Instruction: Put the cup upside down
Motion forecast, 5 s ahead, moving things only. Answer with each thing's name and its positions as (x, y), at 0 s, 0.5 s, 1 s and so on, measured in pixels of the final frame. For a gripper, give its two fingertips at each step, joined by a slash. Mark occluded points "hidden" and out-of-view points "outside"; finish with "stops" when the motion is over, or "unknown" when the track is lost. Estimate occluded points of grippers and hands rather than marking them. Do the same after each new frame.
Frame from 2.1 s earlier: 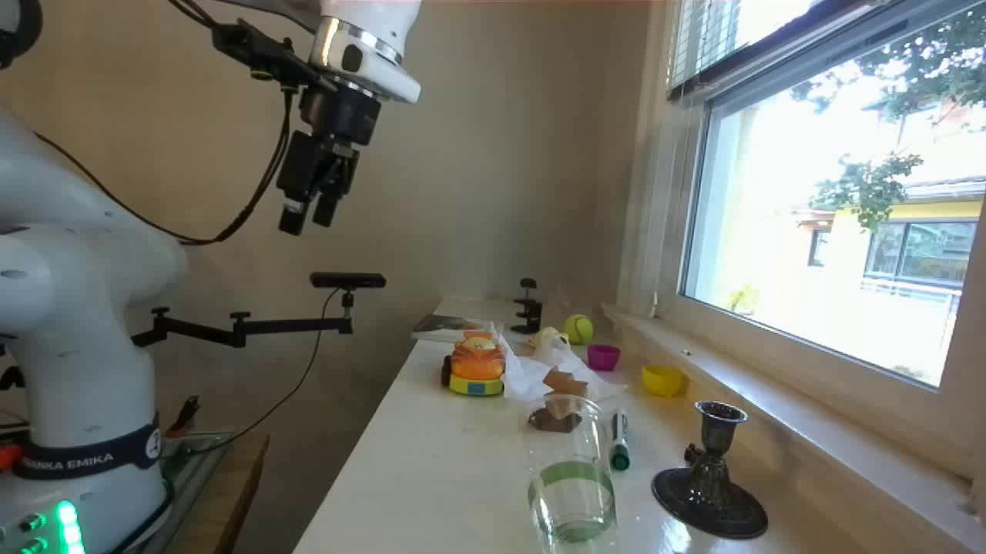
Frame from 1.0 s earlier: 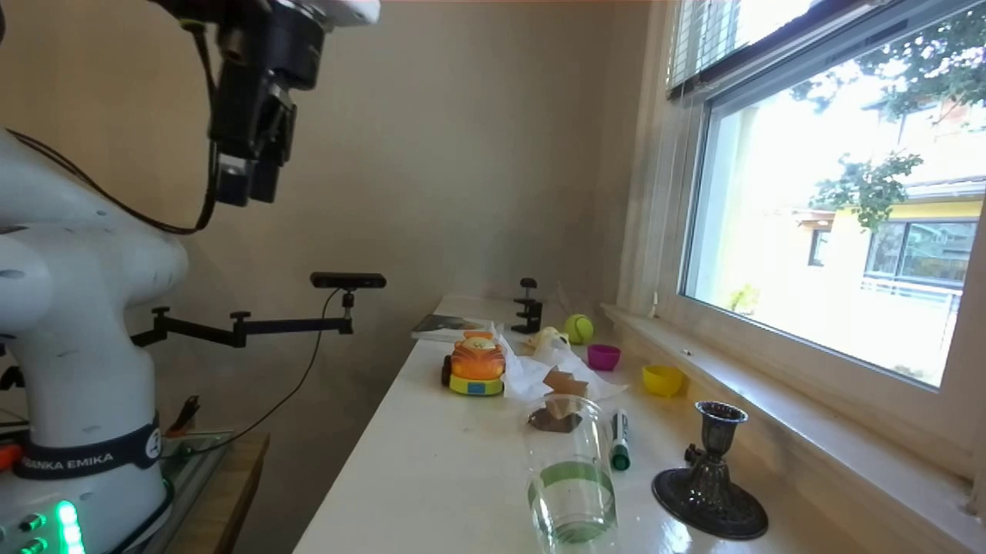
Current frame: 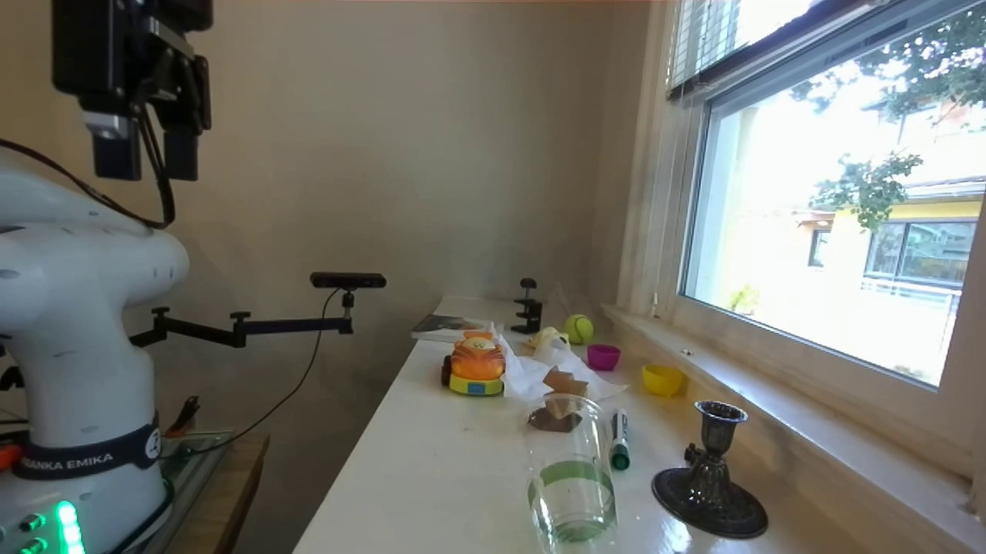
gripper: (115, 177)/(178, 180) (124, 177)/(185, 179) (108, 104)/(182, 141) (76, 4)/(198, 97) (86, 3)/(202, 97) outside/(212, 106) (161, 100)/(315, 165) (329, 264)/(418, 253) (361, 332)/(450, 300) (487, 394)/(519, 322) (611, 459)/(614, 365)

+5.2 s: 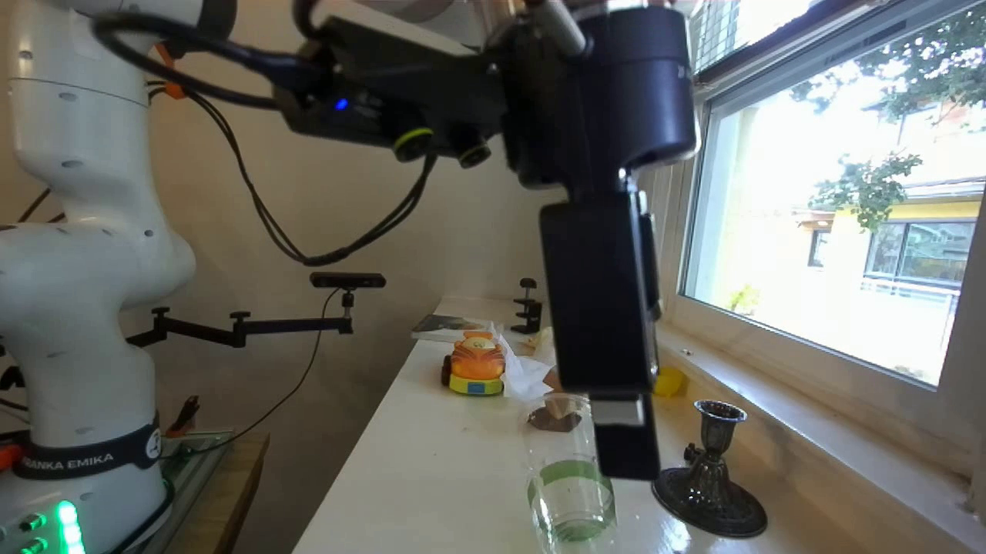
gripper: (623, 474)/(636, 383) (640, 456)/(673, 396) (635, 439)/(672, 389) (628, 438)/(678, 390) (567, 418)/(652, 383) (525, 429)/(647, 406) (508, 467)/(644, 448) (520, 496)/(662, 480) (517, 518)/(656, 509) (508, 536)/(644, 530) (510, 552)/(645, 545)

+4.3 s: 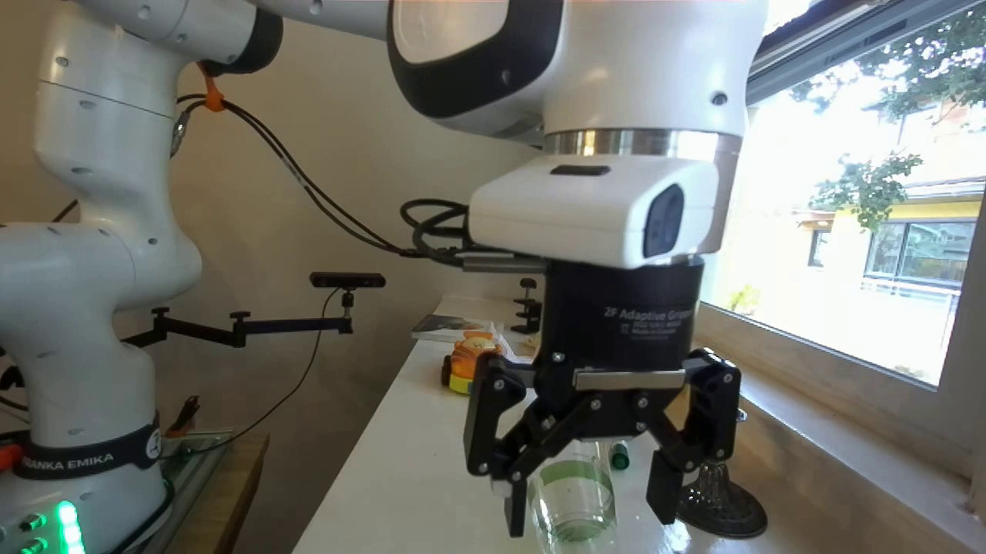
clear plastic cup with green band: (569, 479) (569, 479) (569, 479) (569, 479) (569, 479) (575, 480) (590, 482) (595, 479) (602, 469) (607, 451) (603, 440)
gripper: (513, 528)/(650, 520) (507, 545)/(642, 539) outside/(644, 549) outside/(642, 542) (522, 547)/(642, 531) (534, 548)/(631, 534) (551, 550)/(618, 540) (548, 533)/(628, 519) (557, 521)/(627, 508) (574, 492)/(626, 481) (581, 476)/(631, 463)

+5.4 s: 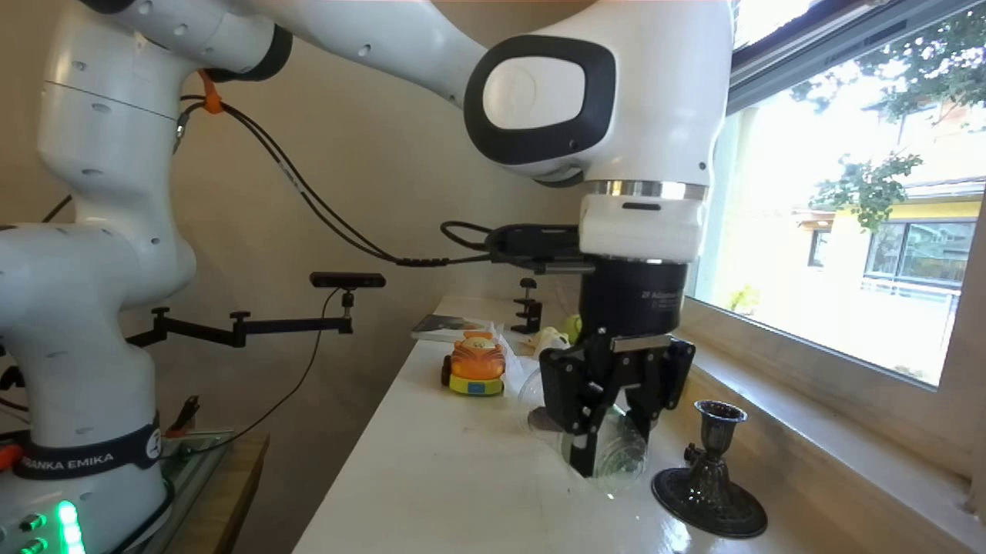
clear plastic cup with green band: (598, 432) (585, 438) (572, 444) (580, 453) (612, 483) (656, 503) (684, 512) (691, 515) (636, 532) stops
gripper: (581, 472)/(628, 460) (569, 460)/(616, 452) (575, 464)/(623, 467) (602, 454)/(653, 472) (645, 468)/(694, 491) (709, 470)/(755, 493) (735, 478)/(781, 500) (734, 484)/(789, 498) (712, 474)/(797, 494) (724, 446)/(807, 462) (668, 330)/(725, 337)

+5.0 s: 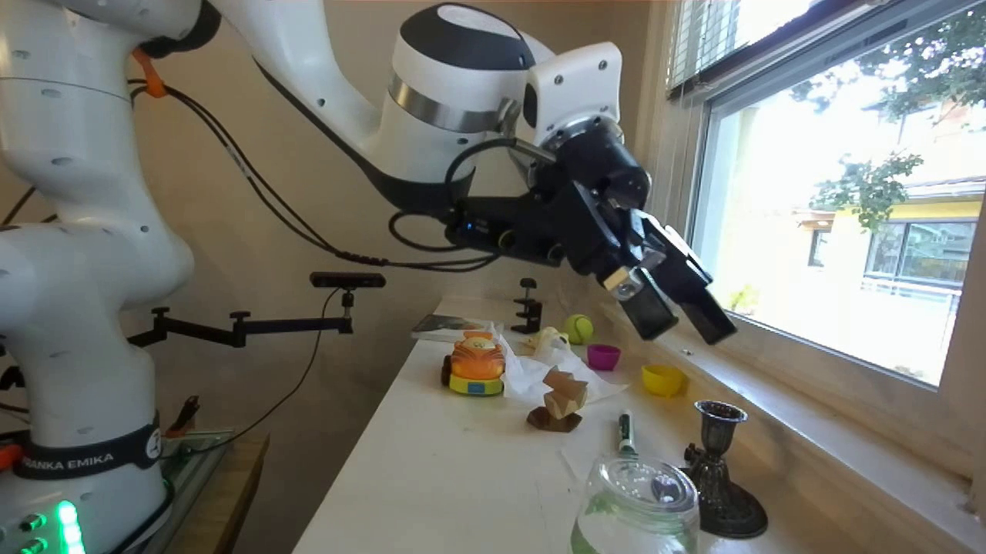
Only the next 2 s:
gripper: (668, 330)/(725, 337) (603, 300)/(642, 294) (555, 274)/(579, 259) (492, 270)/(513, 254) (487, 273)/(505, 269)

